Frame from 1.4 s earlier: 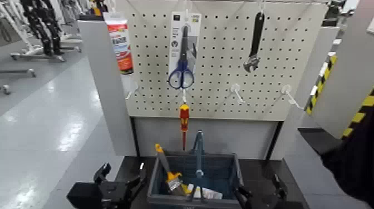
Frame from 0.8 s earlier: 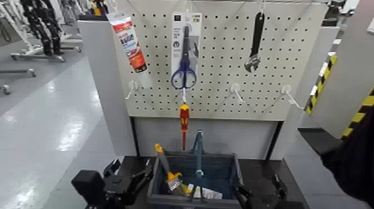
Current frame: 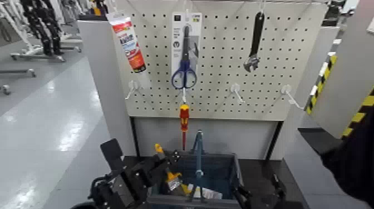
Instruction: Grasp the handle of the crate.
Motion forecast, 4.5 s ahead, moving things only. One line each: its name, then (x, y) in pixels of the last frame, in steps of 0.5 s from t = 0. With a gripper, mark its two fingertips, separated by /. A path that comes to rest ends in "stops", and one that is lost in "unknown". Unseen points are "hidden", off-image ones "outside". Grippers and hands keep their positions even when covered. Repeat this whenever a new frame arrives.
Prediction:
grey crate with blue handle: (196, 178) (196, 178) (196, 178) (196, 178) (197, 178) (201, 178) (205, 179) (208, 180) (210, 183) (210, 185)
yellow-handled brush: (168, 169) (168, 169) (168, 169) (168, 169) (170, 169) (174, 170) (176, 173) (177, 176) (178, 180) (177, 183)
yellow tool in white packaging: (202, 192) (202, 192) (202, 192) (202, 192) (204, 192) (209, 193) (212, 196) (215, 199) (217, 202) (217, 205)
red and white tube: (131, 51) (108, 50) (123, 51) (123, 51) (123, 51) (122, 51) (119, 51) (116, 51) stops
left gripper: (157, 170)/(178, 153) (168, 175)/(189, 148) (179, 177)/(199, 142) (183, 178)/(201, 141) (188, 180)/(204, 144) (194, 185)/(208, 151) (196, 187)/(211, 154) (198, 189)/(214, 156) (200, 192)/(216, 160) (200, 194)/(217, 163)

